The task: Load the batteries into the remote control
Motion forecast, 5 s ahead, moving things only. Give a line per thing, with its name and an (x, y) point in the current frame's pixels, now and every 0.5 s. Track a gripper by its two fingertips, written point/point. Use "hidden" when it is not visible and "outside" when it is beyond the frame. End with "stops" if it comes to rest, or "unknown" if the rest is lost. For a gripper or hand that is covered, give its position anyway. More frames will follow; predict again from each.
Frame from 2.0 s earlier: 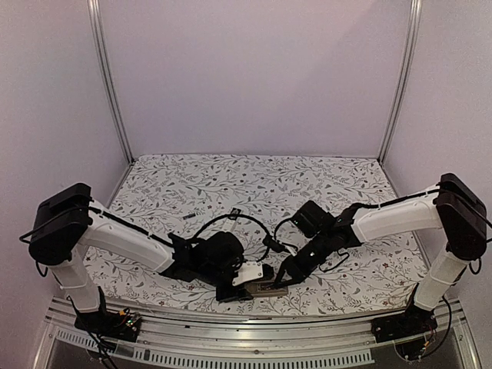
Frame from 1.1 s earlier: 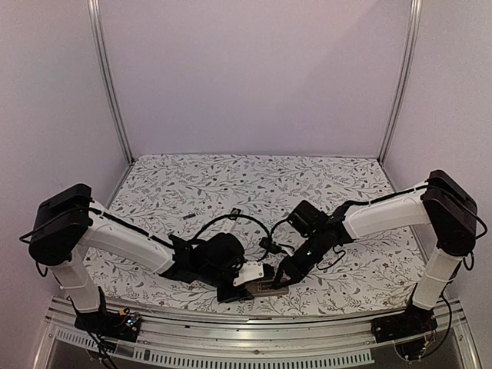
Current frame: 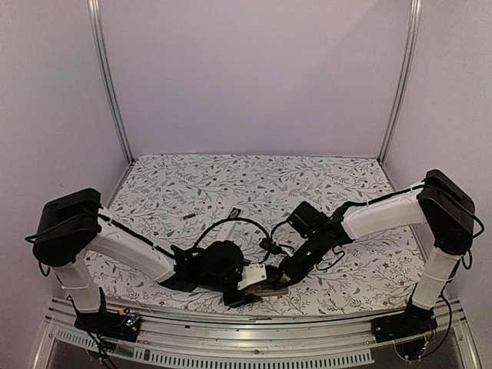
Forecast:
robot's left gripper: (258, 280)/(261, 301) (259, 272)/(263, 298) (267, 281)/(268, 290) (269, 284)/(270, 291) (271, 287)/(272, 292) (271, 288)/(272, 291) (272, 288)/(272, 290) (272, 288)/(272, 290) (271, 288)/(272, 289) (271, 287)/(272, 289) (270, 287)/(271, 293)
robot's right gripper: (274, 287)/(275, 287) (275, 287)/(276, 286) (275, 287)/(276, 286) (275, 287)/(276, 286) (275, 287)/(276, 287) (275, 287)/(276, 286) (276, 279)/(279, 277) (283, 281)/(286, 280) (279, 281)/(281, 281) (278, 284)/(280, 284) (279, 286)/(280, 286)

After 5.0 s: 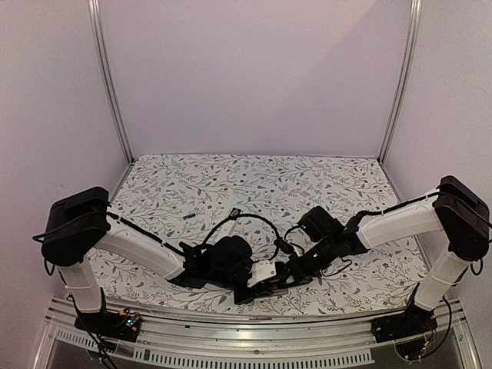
robot's left gripper: (270, 287)/(271, 294) (269, 285)/(270, 297) (269, 284)/(270, 298) (266, 282)/(268, 297) (259, 268)/(263, 292) (236, 271)/(241, 301) (239, 279)/(242, 301) (242, 282)/(245, 298) stops

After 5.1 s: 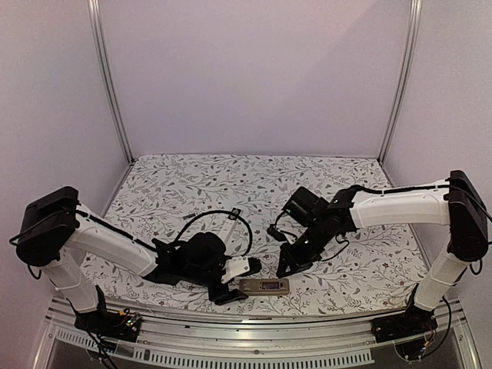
robot's left gripper: (243, 276)/(247, 298) (223, 237)/(237, 261) (187, 217)/(210, 233) (187, 216)/(210, 234) (190, 218)/(212, 237) (191, 219)/(213, 238) (191, 219)/(213, 238) (191, 219)/(213, 238) (178, 207)/(202, 219) (185, 210)/(200, 222) (186, 213)/(196, 230)
robot's right gripper: (279, 276)/(282, 275) (269, 281)/(276, 269) (272, 296)/(269, 277) (265, 299)/(261, 282) (267, 298)/(264, 284) (269, 297)/(267, 286) (269, 296)/(267, 288) (270, 299)/(268, 286) (260, 279)/(259, 260) (272, 233)/(279, 218) (282, 237)/(289, 221)

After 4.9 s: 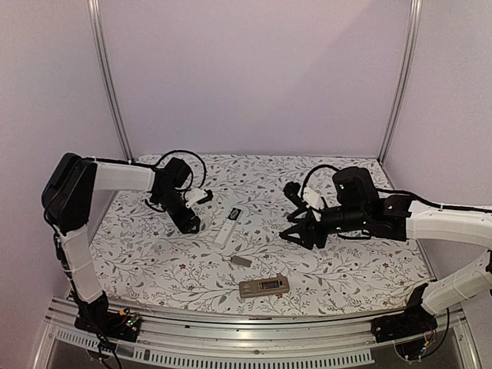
small dark battery: hidden hidden (189, 216) (190, 215) (208, 198) (254, 230) (265, 245) (278, 208) (279, 205) stops
robot's left gripper: (186, 216)/(197, 232) (183, 198)/(190, 209) (184, 210)/(191, 219) (188, 217)/(189, 218) (204, 202)/(204, 203) (250, 232)/(249, 233) (261, 248)/(261, 250) (276, 212)/(276, 214) stops
robot's right gripper: (280, 236)/(287, 220) (282, 239)/(288, 223) (281, 240)/(287, 225) (281, 242)/(287, 227) (281, 236)/(288, 223) (292, 199)/(299, 188) (290, 211)/(295, 203) (288, 217)/(287, 203) (277, 211)/(276, 202) (275, 208)/(275, 202) (274, 208)/(273, 199)

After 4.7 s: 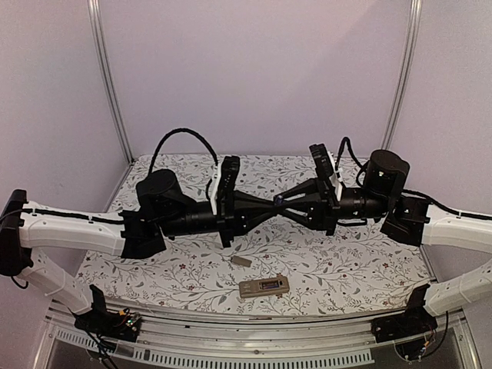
small dark battery: (278, 202) (277, 201) (272, 194) (270, 192) (273, 197) (273, 196) (272, 194) (266, 190) (262, 187) stops
robot's left gripper: (277, 208)/(277, 210) (277, 212)/(277, 213) (275, 209)/(277, 217) (267, 202)/(277, 221) (270, 196)/(275, 204) (276, 199)/(279, 203) (276, 199)/(277, 201) (269, 198)/(270, 200) stops
robot's right gripper: (274, 208)/(274, 200) (274, 206)/(274, 199) (273, 204)/(273, 202) (261, 178)/(262, 176) (266, 191)/(267, 189) (267, 189)/(268, 187) (267, 189)/(268, 187) (274, 203)/(275, 187) (269, 187)/(269, 175) (259, 188)/(259, 183) (258, 186)/(258, 184)

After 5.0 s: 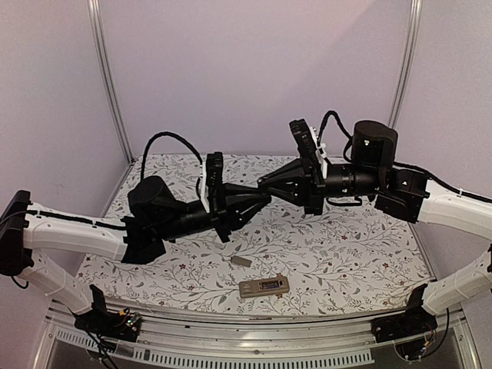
small dark battery: (263, 187) (264, 232) (265, 265) (264, 276) (266, 279) (268, 283) (270, 285) (272, 284) (272, 284) (272, 284) (275, 281)
robot's left gripper: (269, 193)/(270, 198) (231, 207)/(250, 238) (221, 266)/(231, 298) (224, 271)/(230, 303) (224, 269)/(230, 302) (224, 268)/(230, 300) (224, 268)/(230, 300) (230, 273)/(233, 305) (243, 269)/(247, 299) (248, 278)/(250, 299) (251, 282)/(255, 298)
robot's right gripper: (259, 186)/(259, 184) (265, 222)/(265, 221) (259, 271)/(259, 270) (259, 277)/(259, 275) (260, 279)/(260, 277) (264, 286)/(264, 284) (268, 285)/(267, 281) (269, 281)/(268, 272) (279, 243)/(287, 234) (287, 253)/(297, 252) (277, 271)/(286, 270)

